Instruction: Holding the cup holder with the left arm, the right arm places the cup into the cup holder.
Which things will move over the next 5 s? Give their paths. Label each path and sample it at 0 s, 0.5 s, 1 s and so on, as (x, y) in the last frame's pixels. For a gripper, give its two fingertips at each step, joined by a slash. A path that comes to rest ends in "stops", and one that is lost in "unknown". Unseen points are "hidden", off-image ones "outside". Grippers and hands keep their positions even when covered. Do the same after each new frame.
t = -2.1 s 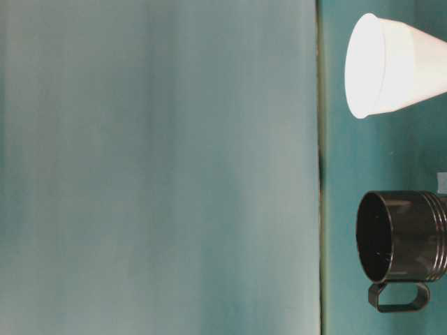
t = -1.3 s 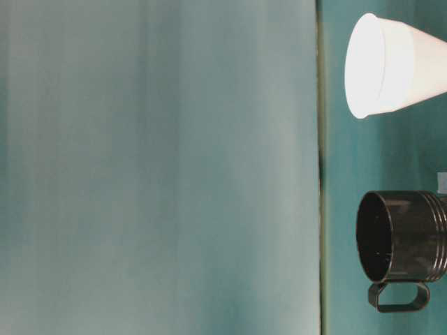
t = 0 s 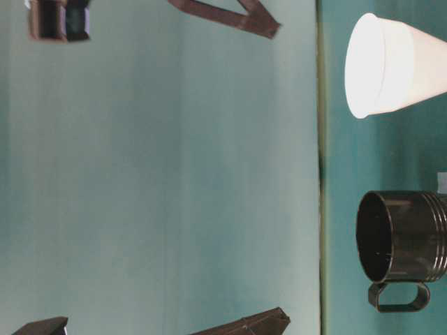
left gripper: (289, 320)/(281, 310) (304, 320)/(296, 310) (313, 320)/(305, 309) (321, 323)/(313, 312) (372, 331)/(344, 312) (397, 321)/(365, 304) (422, 311)/(385, 296) (446, 301)/(405, 287) (445, 297)/(404, 285) (444, 294)/(403, 283) (446, 294)/(406, 284)
right gripper: (275, 33)/(279, 27) (312, 41)/(315, 34) (325, 49)/(329, 41) (321, 55)/(325, 47) (334, 50)/(338, 42) (343, 53)/(346, 45) (351, 56)/(355, 48) (360, 59)/(364, 51) (379, 60)/(382, 52) (397, 62)/(400, 53) (400, 63)/(402, 53)

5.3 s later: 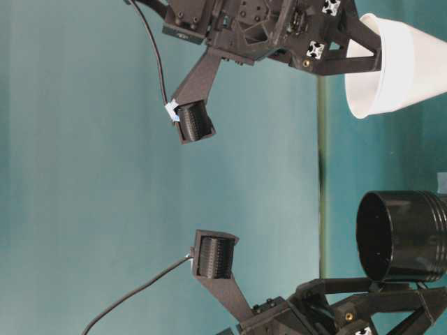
white paper cup: (393, 66) (393, 66) (393, 66) (379, 61) (366, 56) (318, 69) (248, 96) (222, 116) (226, 133) (249, 145) (277, 137)
black cup holder with handle: (405, 242) (402, 240) (402, 239) (389, 228) (375, 218) (369, 205) (354, 186) (342, 173) (339, 166) (338, 155) (340, 148)
left gripper: (446, 294)/(408, 284) (437, 289)/(426, 285) (437, 288)/(426, 283) (419, 277)/(409, 273) (400, 267)/(391, 263) (393, 256)/(385, 252) (380, 237)/(371, 233) (368, 222)/(360, 218) (364, 215)/(356, 210) (361, 204)/(353, 201) (359, 198)/(350, 195)
right gripper: (402, 64)/(404, 54) (384, 66)/(395, 57) (379, 69)/(386, 66) (361, 64)/(366, 61) (343, 58)/(347, 56) (292, 70)/(295, 67) (222, 93)/(224, 89) (198, 111)/(201, 106) (204, 125)/(206, 120) (226, 136)/(229, 131) (252, 132)/(254, 126)

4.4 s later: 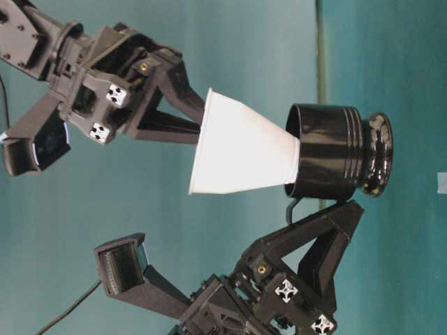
white paper cup: (242, 147) (275, 139) (284, 133) (287, 131) (284, 124) (295, 118) (333, 113) (363, 115) (369, 126) (376, 136) (374, 132)
black cup holder with handle: (337, 157) (342, 150) (330, 141) (331, 140) (328, 134) (341, 130) (382, 127) (413, 130) (416, 137) (420, 143) (418, 139)
left gripper: (361, 205)/(353, 202) (362, 200)/(353, 198) (351, 191)/(342, 188) (351, 190)/(342, 187) (346, 185)/(337, 182) (357, 182)/(348, 178) (396, 181)/(387, 178) (428, 183)/(421, 180) (437, 188)/(434, 185) (446, 192)/(446, 189) (446, 188)/(444, 185)
right gripper: (219, 137)/(222, 132) (249, 133)/(252, 127) (259, 129)/(262, 124) (263, 124)/(267, 116) (253, 121)/(262, 107) (241, 100)/(252, 82) (235, 69)/(247, 51) (245, 67)/(259, 48) (255, 67)/(269, 47) (264, 66)/(279, 45) (270, 65)/(284, 45)

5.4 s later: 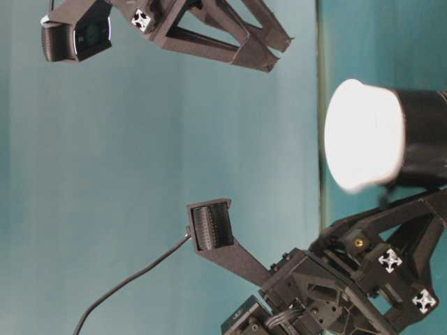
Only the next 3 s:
left gripper: (446, 191)/(441, 188) (446, 192)/(423, 193) (441, 202)/(415, 202) (413, 212)/(378, 210) (406, 227)/(371, 223) (407, 235)/(373, 230) (408, 241)/(374, 235)
right gripper: (274, 66)/(288, 45) (274, 69)/(288, 47) (277, 67)/(292, 45) (280, 63)/(294, 43) (273, 61)/(288, 42) (276, 58)/(292, 40) (279, 55)/(294, 38)

